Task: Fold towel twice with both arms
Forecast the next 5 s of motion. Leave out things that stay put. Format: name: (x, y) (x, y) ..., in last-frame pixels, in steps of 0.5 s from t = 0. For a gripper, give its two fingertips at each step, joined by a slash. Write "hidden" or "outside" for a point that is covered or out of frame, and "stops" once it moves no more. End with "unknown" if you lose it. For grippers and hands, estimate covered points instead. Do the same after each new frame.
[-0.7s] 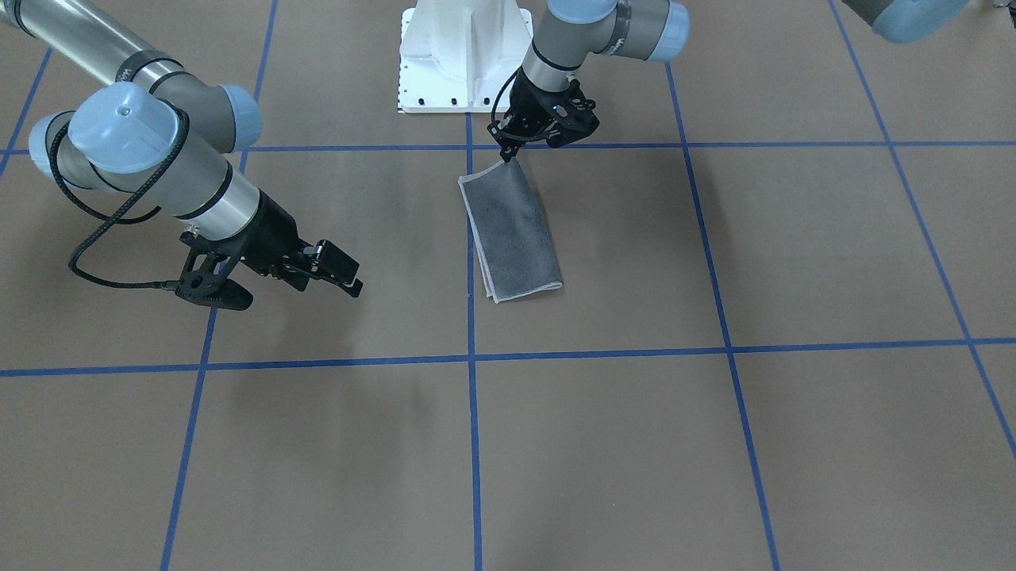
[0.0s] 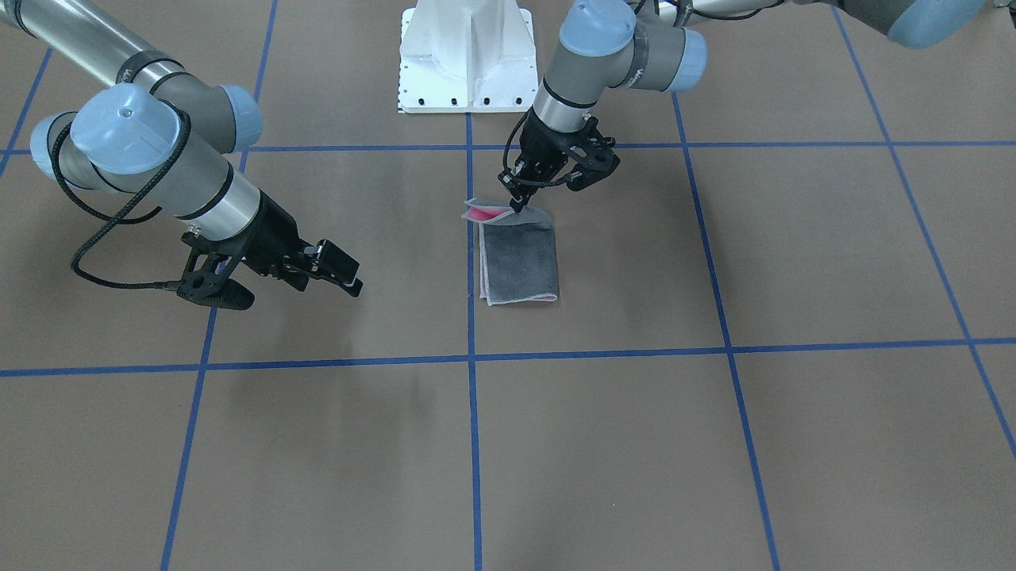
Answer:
grey towel with pink inner side: (516, 252) (517, 259) (517, 265) (518, 271) (519, 276) (521, 281) (520, 286) stops
robot's left gripper: (515, 210)/(515, 210) (521, 244)/(520, 244) (520, 246)/(519, 247) (518, 247)/(517, 247) (522, 253)/(522, 253) (519, 255)/(519, 256) (515, 283)/(514, 283) (527, 291)/(527, 291) (535, 299)/(534, 300) (553, 296)/(532, 318) (548, 295)/(520, 323)

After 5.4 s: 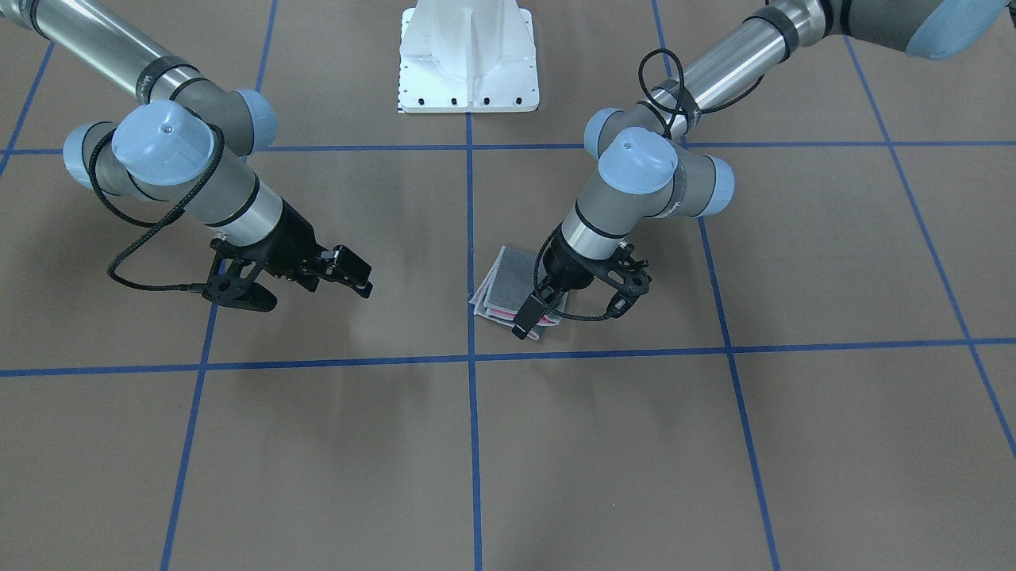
robot's left gripper: (546, 306)/(518, 335) (553, 312)/(524, 341) (557, 321)/(528, 351) (646, 339)/(614, 368) (854, 363)/(806, 375) outside/(954, 316) outside outside outside outside outside
robot's right gripper: (368, 293)/(319, 287) (367, 293)/(318, 288) (355, 302)/(306, 296) (281, 336)/(225, 332) (144, 356)/(71, 357) outside outside outside outside outside outside

